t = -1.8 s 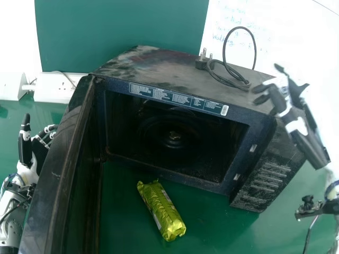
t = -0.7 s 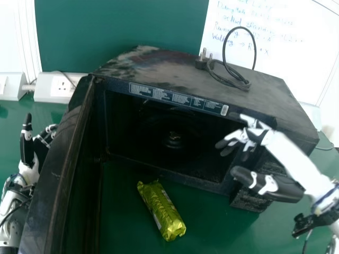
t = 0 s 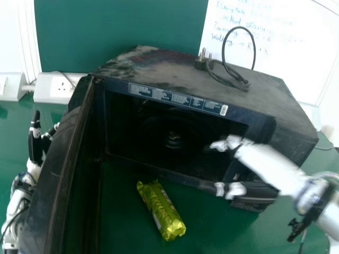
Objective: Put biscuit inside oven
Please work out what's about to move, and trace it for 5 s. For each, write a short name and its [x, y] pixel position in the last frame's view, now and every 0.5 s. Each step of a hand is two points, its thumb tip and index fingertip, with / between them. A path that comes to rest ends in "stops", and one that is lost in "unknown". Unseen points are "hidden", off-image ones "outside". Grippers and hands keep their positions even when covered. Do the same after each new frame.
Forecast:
right robot hand: [198, 185]/[203, 150] [175, 195]/[191, 173] [164, 205]/[184, 183] [152, 216]/[177, 193] [149, 220]/[175, 199] [152, 216]/[179, 200] [150, 216]/[176, 198] [145, 215]/[170, 195] [142, 213]/[167, 193] [141, 217]/[165, 194] [145, 214]/[165, 194]

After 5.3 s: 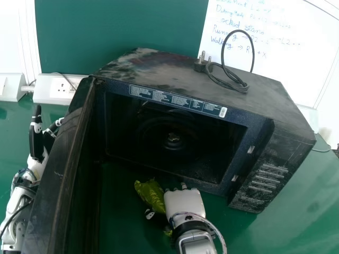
right robot hand: [147, 212]/[165, 194] [152, 205]/[168, 195] [158, 197]/[172, 196] [162, 189]/[175, 192] [165, 178]/[178, 181] [156, 191]/[174, 182] [146, 213]/[170, 193] [147, 219]/[172, 198] [148, 216]/[173, 196] [145, 214]/[170, 195] [148, 209]/[169, 193]

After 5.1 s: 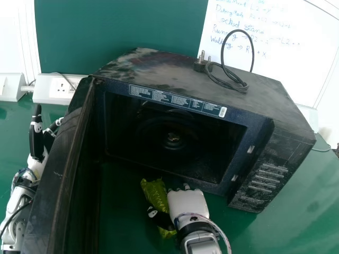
yellow-green biscuit packet: [160, 208] [159, 209] [154, 221] [150, 225] [149, 225] [149, 225] [149, 225] [149, 225] [145, 226] hidden [149, 225]
black microwave door: [66, 176] [66, 176] [66, 176] [66, 176] [66, 176] [66, 176] [66, 176] [66, 176] [78, 177] [118, 178] [112, 178]
left robot hand: [39, 105]/[70, 116] [38, 104]/[70, 116] [39, 104]/[70, 116] [40, 105]/[71, 117] [40, 105]/[71, 117] [41, 105]/[72, 116] [42, 104]/[73, 116] [43, 103]/[74, 115] [45, 103]/[77, 116] [48, 102]/[83, 116] [47, 101]/[83, 115]
right robot hand: [149, 208]/[168, 193] [147, 209]/[166, 194] [143, 210]/[159, 203] [150, 200]/[163, 198] [155, 190]/[167, 188] [151, 202]/[166, 192] [145, 219]/[165, 198] [139, 236]/[164, 205] [137, 251]/[152, 214] [139, 239]/[150, 210] [138, 232]/[148, 205]

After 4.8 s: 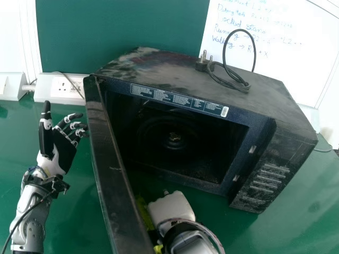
left robot hand: [47, 101]/[83, 115] [47, 101]/[83, 114] [42, 99]/[77, 115] [30, 101]/[64, 113] [18, 103]/[51, 111] [14, 103]/[47, 110] [16, 103]/[48, 110] stops
right robot hand: [139, 233]/[148, 206] [138, 232]/[147, 205] [138, 232]/[147, 205] [139, 229]/[149, 203] [139, 226]/[150, 201] [140, 225]/[151, 200] [140, 216]/[155, 197] [141, 204]/[162, 191] [145, 198]/[165, 186] [146, 198]/[167, 184] [141, 216]/[161, 192]

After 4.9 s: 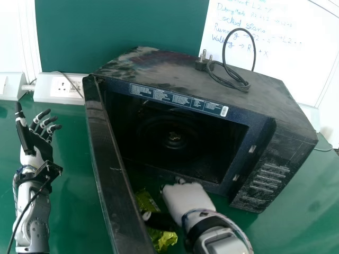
yellow-green biscuit packet: [153, 220] [153, 220] [153, 220] [152, 221] [149, 221] [146, 221] hidden [145, 217] [147, 216] [150, 212] [157, 200]
left robot hand: [18, 102]/[50, 110] [18, 102]/[51, 110] [19, 102]/[51, 110] [21, 102]/[53, 110] [25, 100]/[57, 108] [28, 97]/[61, 106] [29, 95]/[62, 105] stops
right robot hand: [141, 214]/[161, 190] [144, 224]/[163, 196] [144, 227]/[163, 200] [140, 226]/[158, 199] [135, 224]/[151, 199] [129, 223]/[144, 200] [128, 222]/[141, 199] [129, 220]/[141, 196] [133, 220]/[146, 195] [137, 212]/[153, 194] [146, 197]/[162, 183]

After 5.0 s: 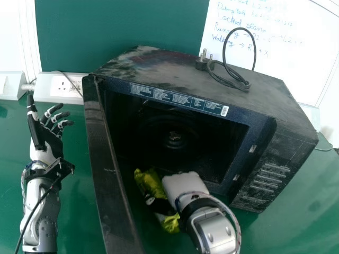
yellow-green biscuit packet: [157, 200] [163, 184] [164, 177] [165, 170] [165, 166] [164, 165] [162, 165] [158, 164] [154, 163] [151, 164] [148, 165]
right robot hand: [146, 197]/[162, 183] [154, 181]/[171, 169] [158, 167]/[173, 156] [162, 153]/[175, 143] [164, 144]/[176, 135] [165, 138]/[176, 131] [164, 133]/[175, 127] [157, 136]/[164, 125] [149, 136]/[152, 124] [147, 139]/[148, 126] [149, 145]/[149, 130]

